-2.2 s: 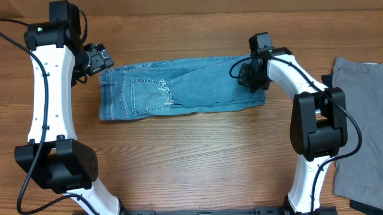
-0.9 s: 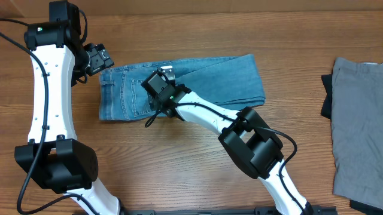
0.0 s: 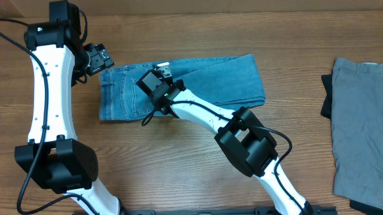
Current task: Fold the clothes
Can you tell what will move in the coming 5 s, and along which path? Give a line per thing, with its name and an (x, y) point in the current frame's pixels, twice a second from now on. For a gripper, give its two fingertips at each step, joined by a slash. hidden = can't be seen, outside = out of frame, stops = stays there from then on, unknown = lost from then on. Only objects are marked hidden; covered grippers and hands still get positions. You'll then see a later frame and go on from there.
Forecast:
robot's right gripper: (160, 91)/(178, 87) (161, 90)/(179, 87) (163, 89)/(178, 87) (173, 87)/(173, 86) (167, 69)/(167, 69) (160, 71)/(166, 70) (157, 79)/(180, 74) (224, 55)/(244, 58) (272, 68)/(289, 75) (264, 86)/(276, 93) (252, 86)/(262, 92)

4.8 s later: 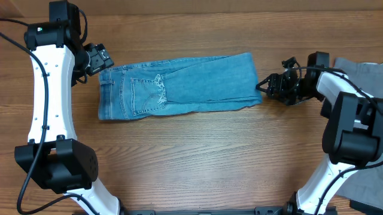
blue denim jeans: (178, 87) (174, 86) (170, 86) (167, 85) (176, 85) (188, 85) (197, 85) stops
robot's left gripper: (76, 82)/(105, 66) (76, 82)/(105, 66) (76, 82)/(105, 66) (76, 82)/(105, 66) (76, 82)/(105, 66) (76, 82)/(105, 66) (88, 67)/(102, 59) (188, 68)/(188, 68) (196, 96)/(196, 96) (194, 88)/(194, 88) (190, 99)/(191, 99)
robot's right gripper: (256, 87)/(267, 94) (247, 85)/(256, 91) (240, 84)/(248, 89) (241, 86)/(246, 89) (243, 89)/(244, 89) (265, 91)/(266, 91) (274, 93)/(274, 93) (271, 91)/(271, 92) stops

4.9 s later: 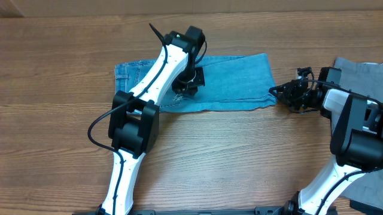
blue denim jeans: (194, 84) (194, 84) (194, 84) (194, 84) (194, 84) (194, 84) (192, 83) (187, 81) (171, 81) (151, 86) (140, 88)
robot's left gripper: (191, 93)/(191, 93) (193, 102)/(193, 102) (196, 78)/(197, 78) (190, 82)/(190, 82) (192, 56)/(192, 56) (194, 69)/(195, 69) (190, 58)/(190, 58) (108, 11)/(108, 11) (73, 48)/(73, 47) (69, 52)/(70, 52) (76, 50)/(76, 50)
robot's right gripper: (270, 91)/(270, 91) (270, 91)/(270, 91) (270, 91)/(271, 91) (270, 90)/(271, 91) (270, 90)/(271, 91) (270, 90)/(271, 91) (267, 90)/(268, 90) (249, 66)/(249, 66) (194, 65)/(195, 65) (160, 76)/(160, 76) (154, 69)/(155, 68)

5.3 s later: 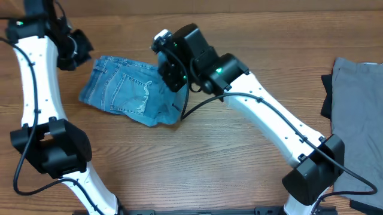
blue denim jeans: (141, 88) (152, 78) (174, 76) (168, 79) (157, 85) (141, 94) (130, 99) (133, 95) (133, 93) (135, 96) (156, 95)
robot's left gripper: (94, 58)/(94, 58) (162, 77)/(162, 77) (188, 83)/(188, 83) (192, 63)/(192, 63) (112, 42)/(112, 42) (90, 51)/(90, 51) (92, 52)/(92, 52) (91, 51)/(91, 51) (87, 51)/(87, 51) (89, 60)/(90, 60) (90, 60)/(90, 60)
robot's right gripper: (164, 69)/(164, 69) (187, 52)/(187, 52) (220, 43)/(220, 43) (202, 56)/(202, 55) (153, 79)/(154, 78) (124, 99)/(124, 99) (110, 80)/(110, 80) (119, 76)/(120, 76) (116, 62)/(116, 62) (120, 99)/(120, 99) (179, 100)/(179, 100)

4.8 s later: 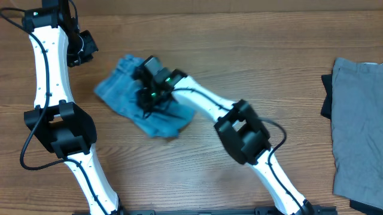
blue denim jeans: (145, 99) (171, 91) (196, 83) (212, 78) (209, 73) (217, 72) (222, 71) (227, 69) (233, 70) (238, 73) (243, 75)
robot's left gripper: (90, 60)/(90, 60) (93, 58)/(93, 58) (137, 40)/(137, 40) (181, 60)/(181, 60) (210, 72)/(210, 72) (221, 86)/(221, 86) (247, 67)/(247, 67) (231, 84)/(231, 84) (239, 101)/(239, 101) (245, 101)/(245, 101) (247, 92)/(247, 92)
robot's right gripper: (146, 105)/(146, 105) (206, 85)/(206, 85) (192, 55)/(192, 55) (194, 61)/(195, 61) (200, 46)/(201, 46) (243, 38)/(243, 38) (276, 31)/(276, 31) (275, 34)/(275, 34) stops

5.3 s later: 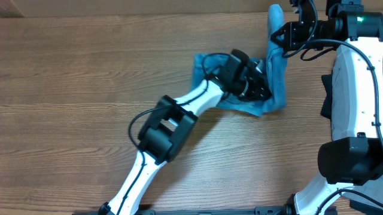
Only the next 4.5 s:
blue denim jeans: (247, 77) (253, 82) (250, 84) (239, 88) stops
robot's left gripper: (272, 95)/(272, 95) (275, 104)/(275, 104) (253, 63)/(253, 63) (196, 64)/(196, 64) (186, 68)/(186, 68) (183, 47)/(183, 47) (220, 86)/(220, 86) (212, 97)/(212, 97) (207, 96)/(207, 96) (212, 74)/(212, 74)
robot's right gripper: (272, 37)/(272, 37) (267, 40)/(267, 40) (265, 50)/(265, 49) (219, 80)/(219, 80) (206, 103)/(213, 99) (202, 75)/(213, 71) (258, 86)/(258, 86) (265, 109)/(265, 109) (262, 112)/(262, 113) (262, 112)/(262, 112)

